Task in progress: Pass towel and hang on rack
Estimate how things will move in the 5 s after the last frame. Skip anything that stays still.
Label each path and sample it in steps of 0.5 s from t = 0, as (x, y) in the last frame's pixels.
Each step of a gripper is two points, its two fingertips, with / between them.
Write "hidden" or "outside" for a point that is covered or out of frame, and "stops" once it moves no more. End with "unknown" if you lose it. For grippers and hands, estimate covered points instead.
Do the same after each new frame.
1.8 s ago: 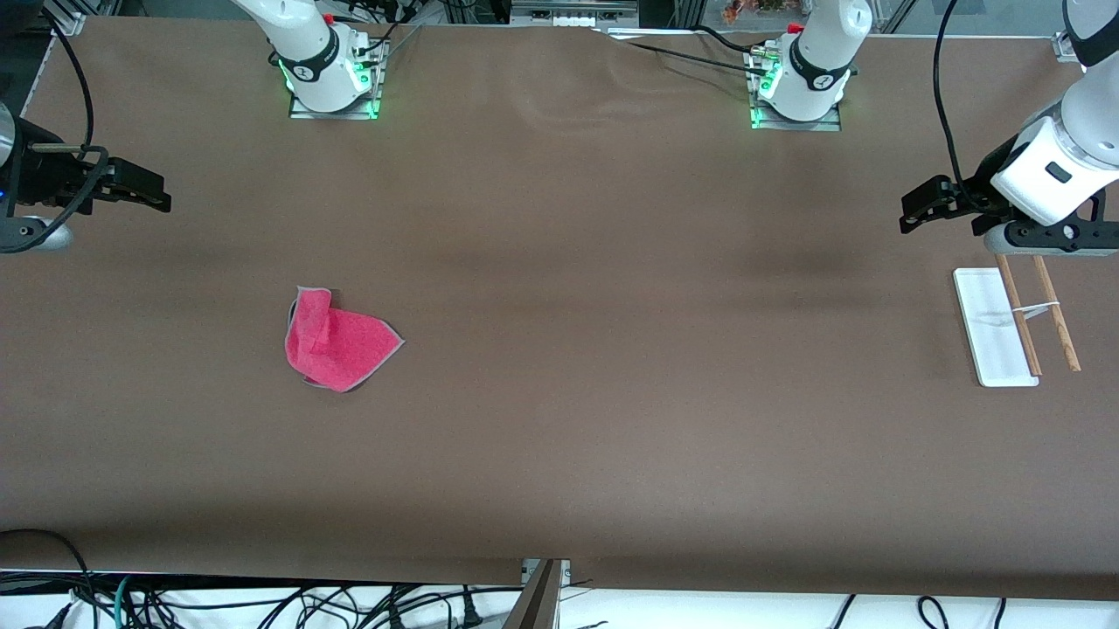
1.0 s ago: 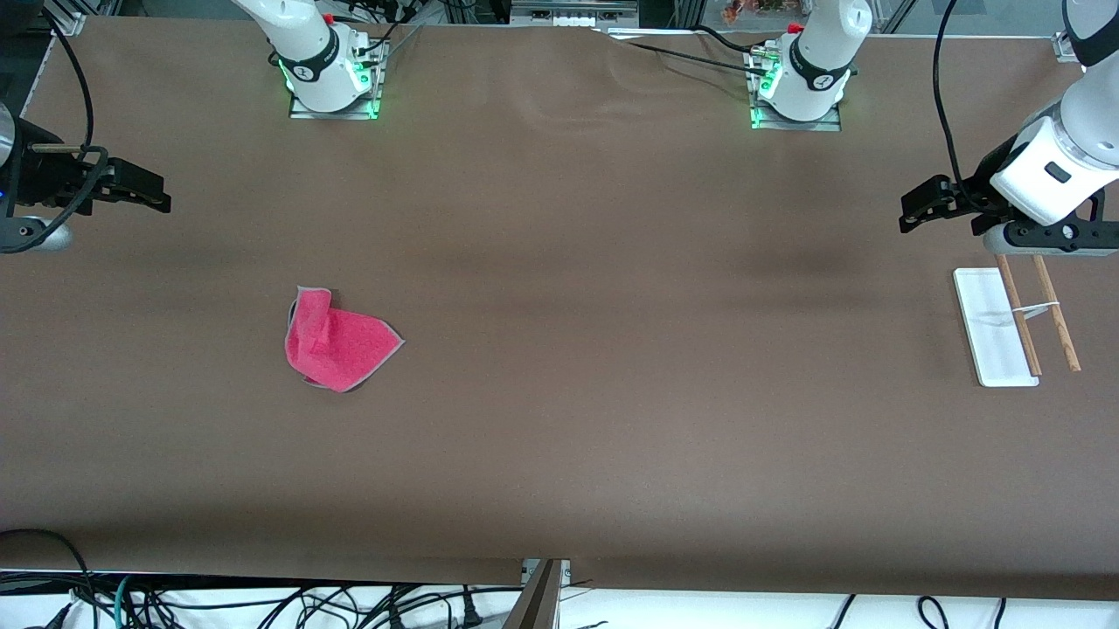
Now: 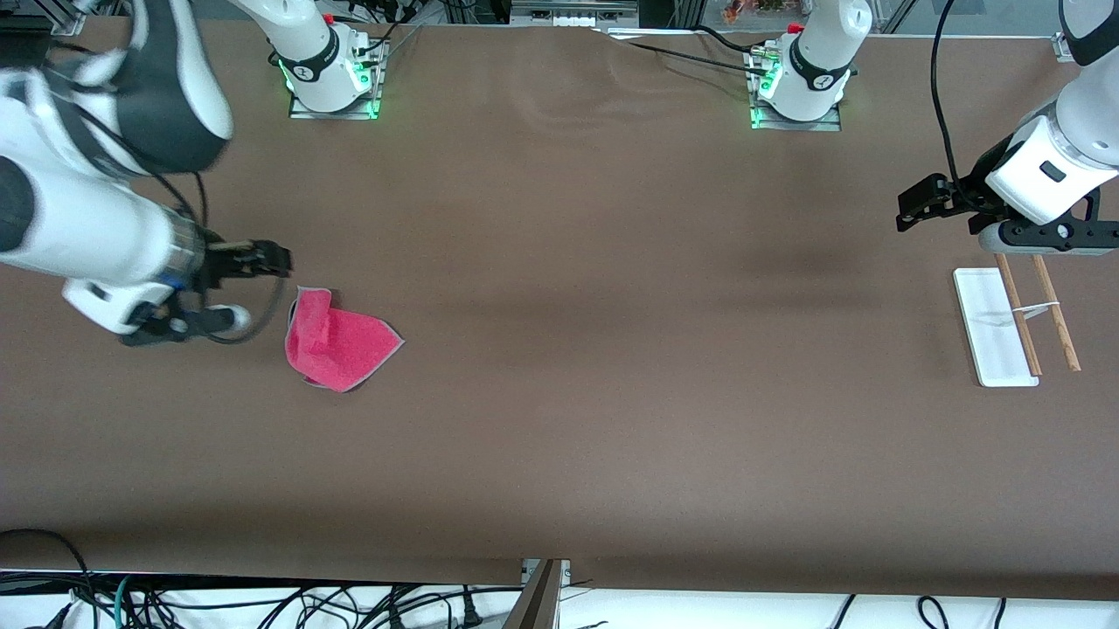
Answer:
pink and grey towel: (339, 342) (339, 342) (339, 342) (339, 342) (339, 342) (347, 350) (373, 359) (402, 367) (457, 355) (532, 328) (608, 301)
robot's left gripper: (900, 224)/(966, 226) (900, 223)/(965, 225) (899, 222)/(965, 225) (896, 222)/(962, 225) (896, 222)/(962, 225) (896, 222)/(962, 225) (896, 222)/(962, 225) (896, 222)/(962, 225) (896, 222)/(961, 225) (887, 225)/(952, 229) (838, 234)/(891, 250)
robot's right gripper: (224, 283)/(287, 274) (317, 333)/(372, 328) (364, 351)/(413, 349) (369, 342)/(415, 341) (372, 334)/(417, 333) (386, 335)/(406, 334) (393, 337)/(393, 337) (389, 343)/(390, 342) (439, 317)/(440, 317) (535, 285)/(536, 284) (624, 252)/(625, 251)

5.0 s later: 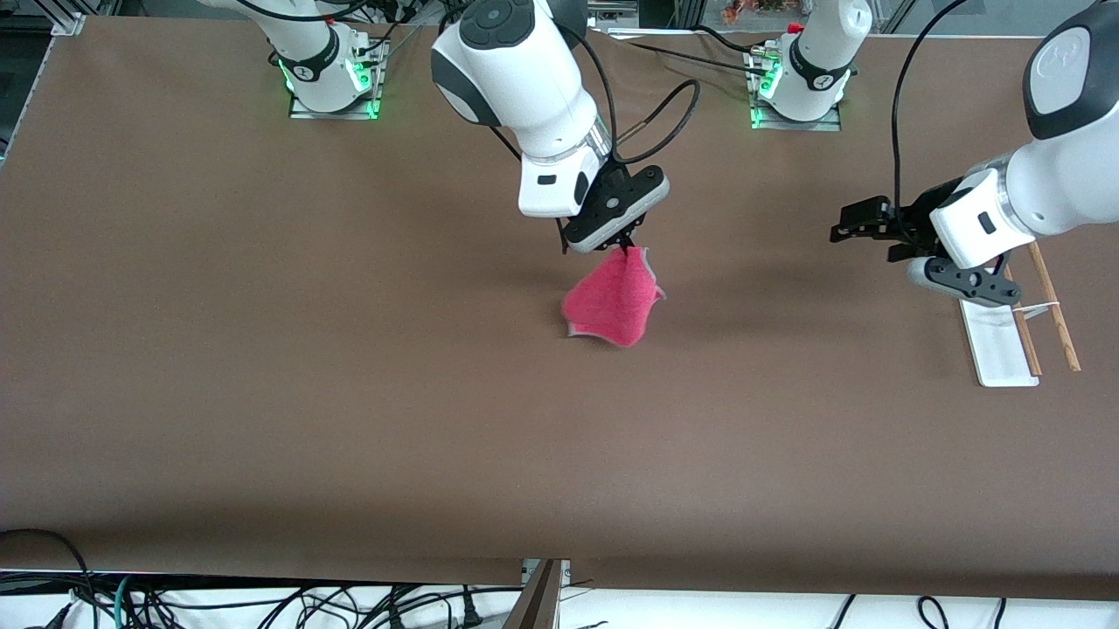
pink and grey towel: (614, 299) (623, 294) (636, 296) (634, 295) (631, 296) (630, 297) (633, 295) stops
robot's left gripper: (834, 235)/(886, 252) (787, 261)/(826, 295) (704, 272)/(734, 315) (691, 269)/(711, 321) (672, 288)/(691, 339) (679, 302)/(700, 354) (671, 315)/(691, 370) (635, 315)/(644, 369) (613, 310)/(614, 348) (625, 322)/(624, 328) (635, 329)/(635, 332)

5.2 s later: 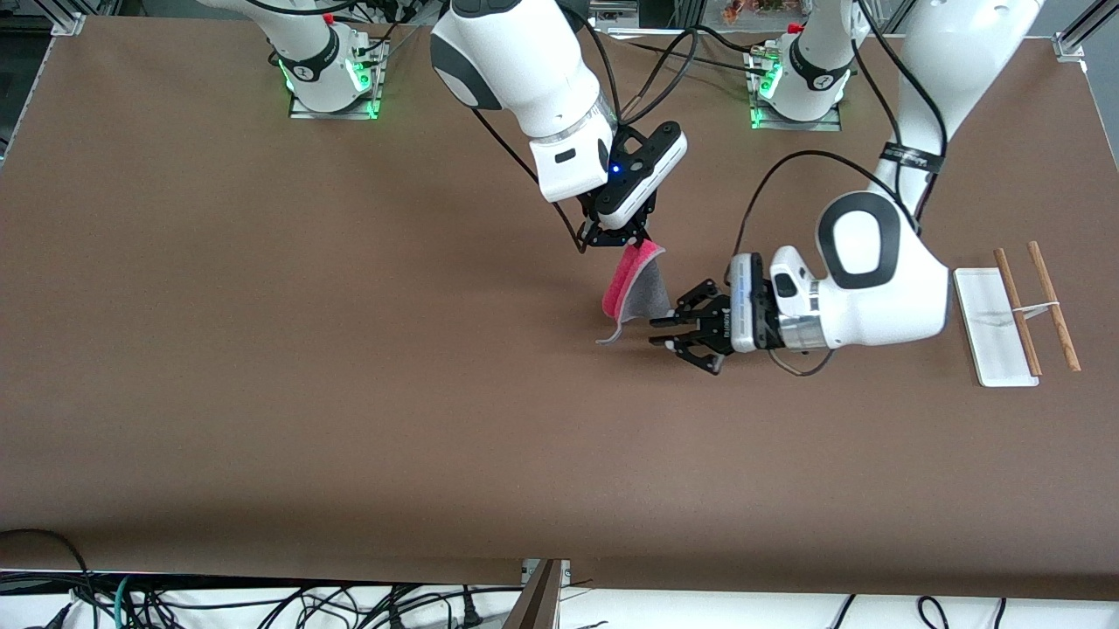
pink and grey towel: (635, 288) (633, 288) (633, 288) (633, 287) (639, 293) (690, 315) (784, 320) (892, 318) (989, 315) (1011, 308) (1011, 308)
robot's left gripper: (653, 325)/(653, 340) (692, 295)/(685, 343) (657, 285)/(651, 324) (637, 305)/(637, 307) (649, 308)/(648, 310) (685, 292)/(685, 294) (773, 289)/(773, 291) (949, 294)/(950, 295) (1034, 273)/(1034, 274) (1079, 279)/(1080, 280) (1083, 289)/(1083, 290)
robot's right gripper: (643, 248)/(643, 248) (643, 248)/(643, 248) (643, 249)/(643, 248) (643, 249)/(643, 248) (640, 251)/(646, 244) (616, 268)/(656, 229) (557, 301)/(610, 258) (439, 337)/(497, 307) (233, 327)/(300, 314) (91, 259)/(168, 256) (97, 213)/(172, 211)

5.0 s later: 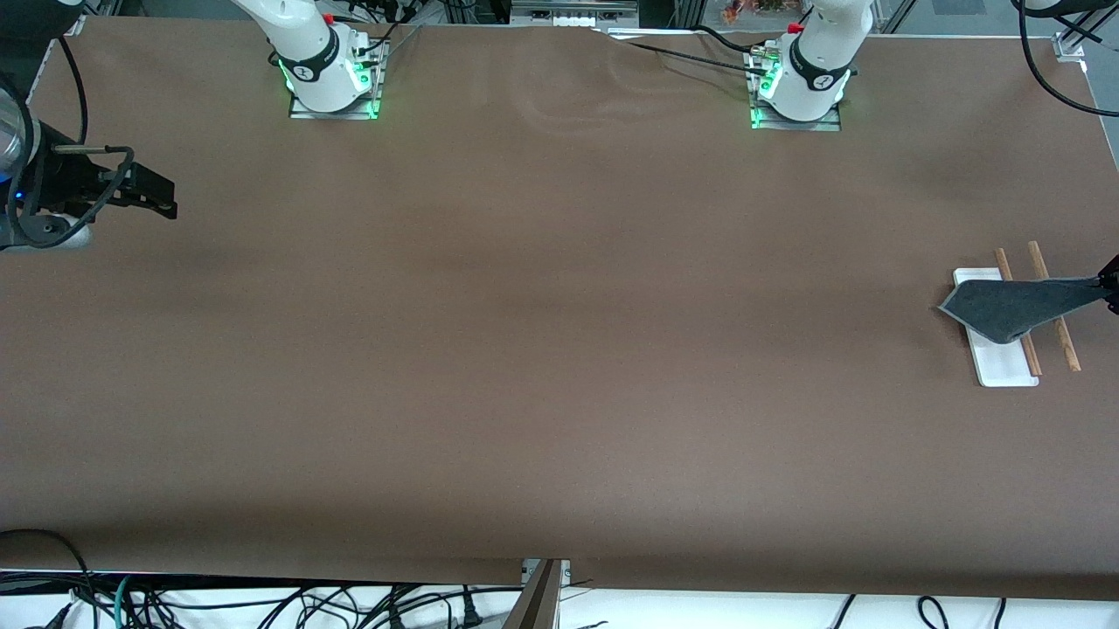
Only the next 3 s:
robot's left gripper: (1082, 289)/(1082, 290) (1075, 288)/(1080, 303) (1096, 278)/(1116, 324) outside outside (1031, 270)/(1084, 318) (948, 253)/(1019, 264)
robot's right gripper: (96, 216)/(171, 213) (73, 207)/(146, 209) (89, 217)/(160, 217) stops

